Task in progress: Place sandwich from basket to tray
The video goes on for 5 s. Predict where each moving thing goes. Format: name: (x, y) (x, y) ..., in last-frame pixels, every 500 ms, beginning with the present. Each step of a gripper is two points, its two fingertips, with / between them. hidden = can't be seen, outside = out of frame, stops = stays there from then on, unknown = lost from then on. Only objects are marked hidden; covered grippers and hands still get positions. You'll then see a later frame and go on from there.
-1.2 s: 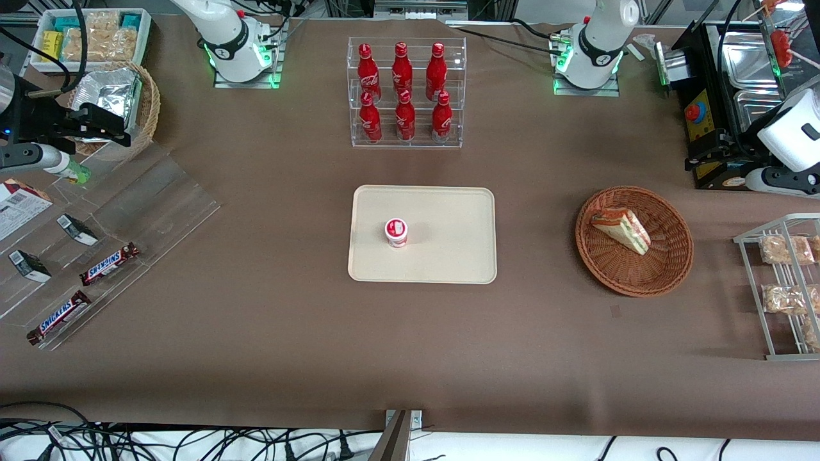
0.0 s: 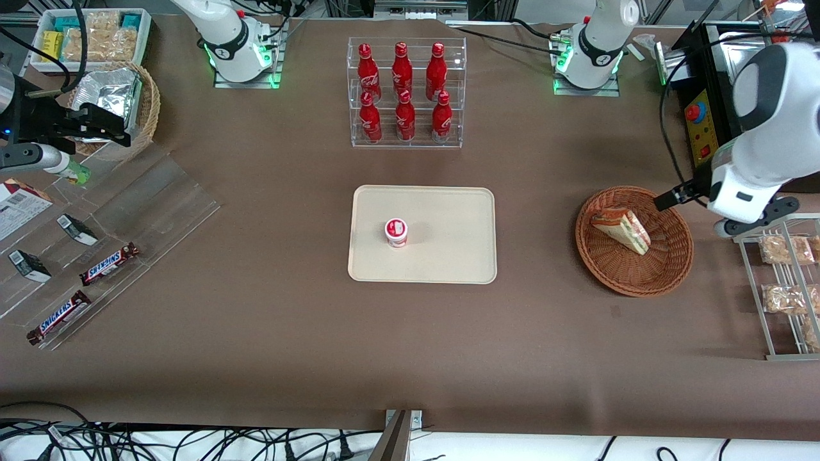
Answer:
wrapped triangular sandwich: (623, 229) (623, 229) (623, 229) (623, 229) (623, 229) (638, 229) (642, 229) (602, 222) (537, 221) (473, 223) (459, 228)
gripper: (659, 205)/(698, 188) (634, 220)/(662, 198) (626, 230)/(649, 206) (614, 239)/(635, 215) (616, 234)/(628, 220) (630, 228)/(636, 222) (642, 226)/(650, 222) (606, 215)/(614, 213) (519, 199)/(527, 201) (471, 209)/(478, 210) (455, 218)/(462, 219)

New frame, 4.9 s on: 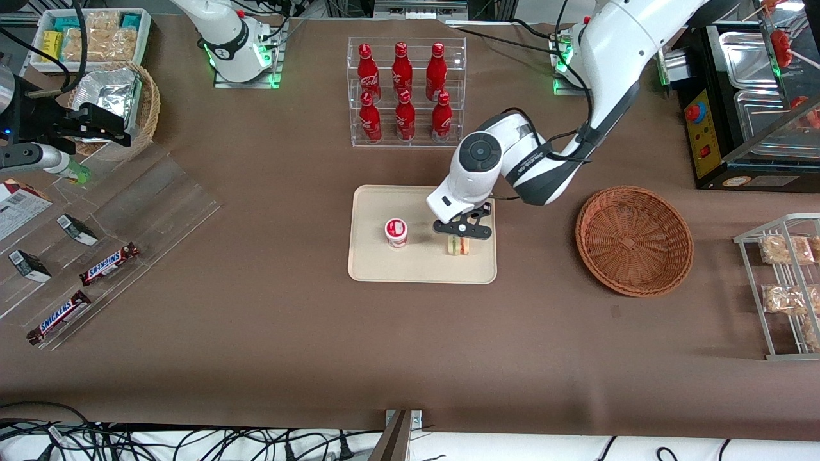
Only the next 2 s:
gripper: (455, 217)/(462, 218) (456, 220)/(463, 221) (446, 226)/(474, 227) (487, 235)/(527, 225) (547, 214)/(588, 198)

